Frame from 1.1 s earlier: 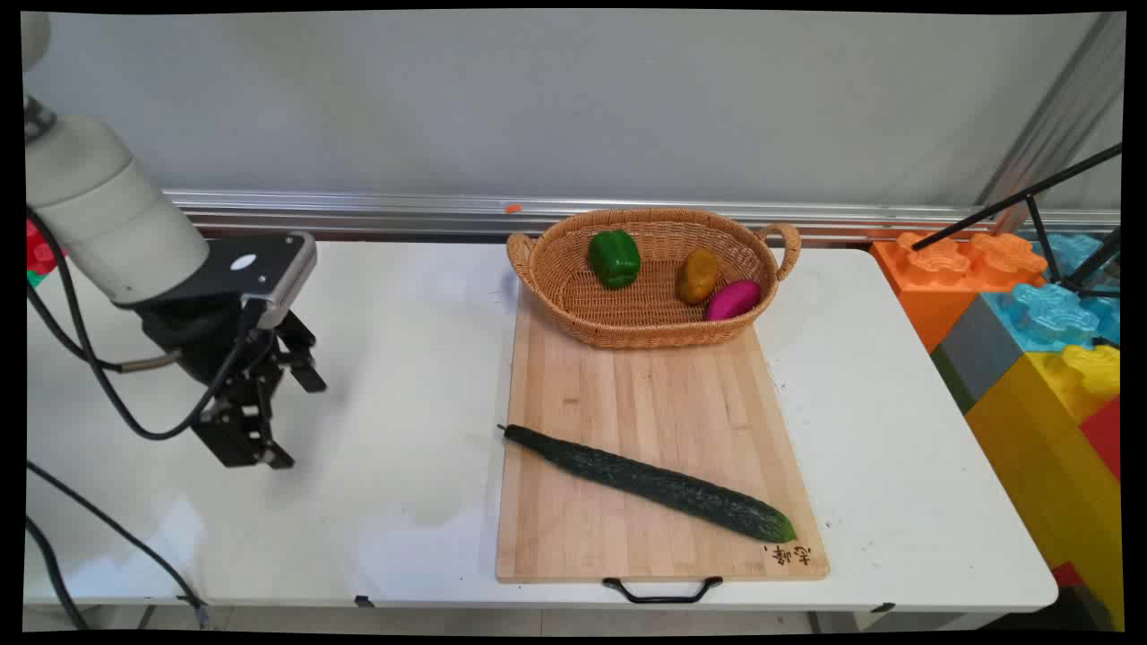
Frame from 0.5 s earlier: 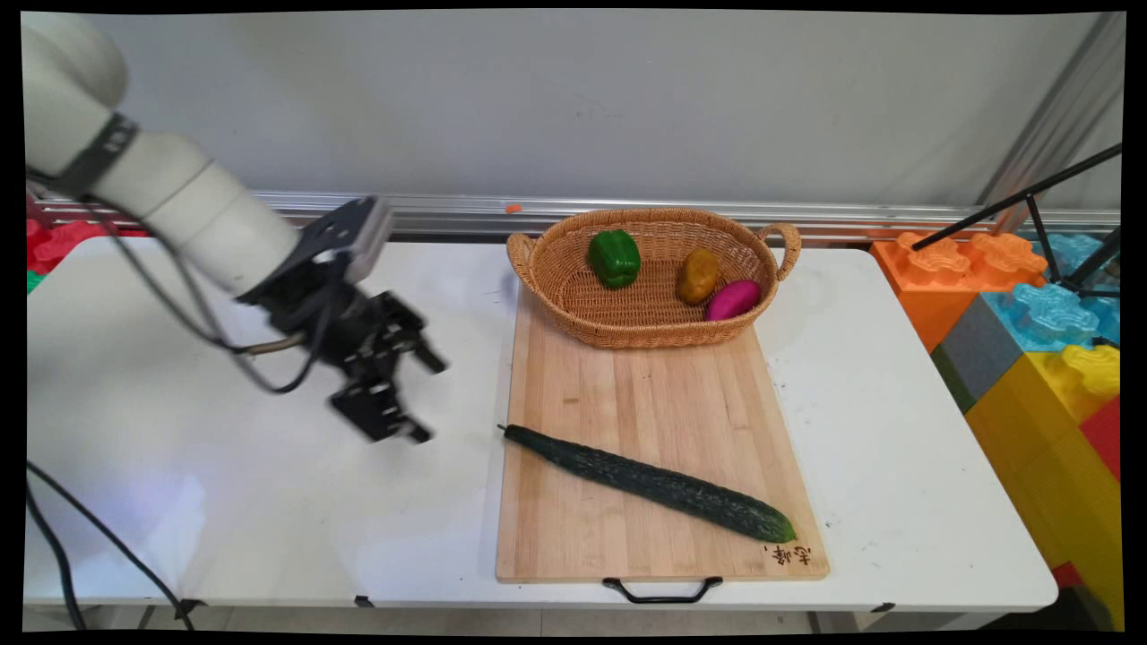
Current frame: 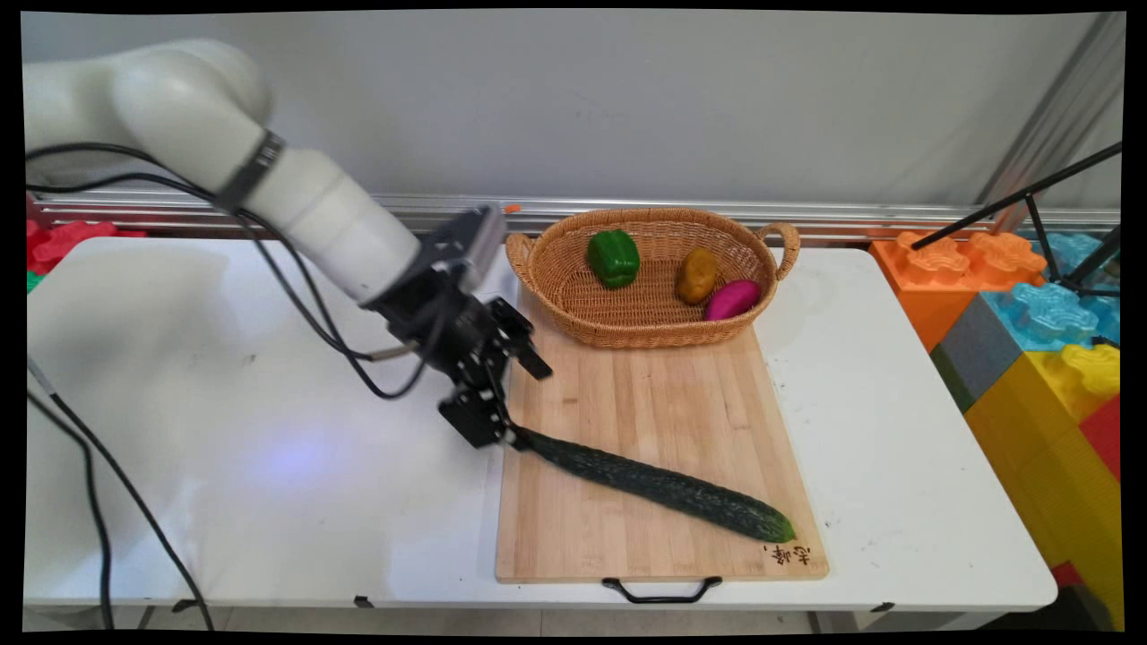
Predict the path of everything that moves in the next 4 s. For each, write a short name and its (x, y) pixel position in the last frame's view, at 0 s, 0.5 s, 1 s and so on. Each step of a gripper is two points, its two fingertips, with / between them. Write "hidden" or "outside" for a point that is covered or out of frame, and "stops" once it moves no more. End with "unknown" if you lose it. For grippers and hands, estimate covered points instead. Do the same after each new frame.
long green cucumber: (652, 484) (652, 484) (653, 484) (655, 487) (704, 438) (766, 308) (731, 232) (670, 218) (660, 217)
black two-finger gripper: (525, 444)/(547, 374) (554, 473)/(577, 405) (580, 497)/(604, 434) (593, 487)/(605, 453) (639, 444)/(647, 415) (700, 337)/(700, 309) (683, 269)/(677, 245) (639, 255)/(626, 230) (629, 263)/(608, 226)

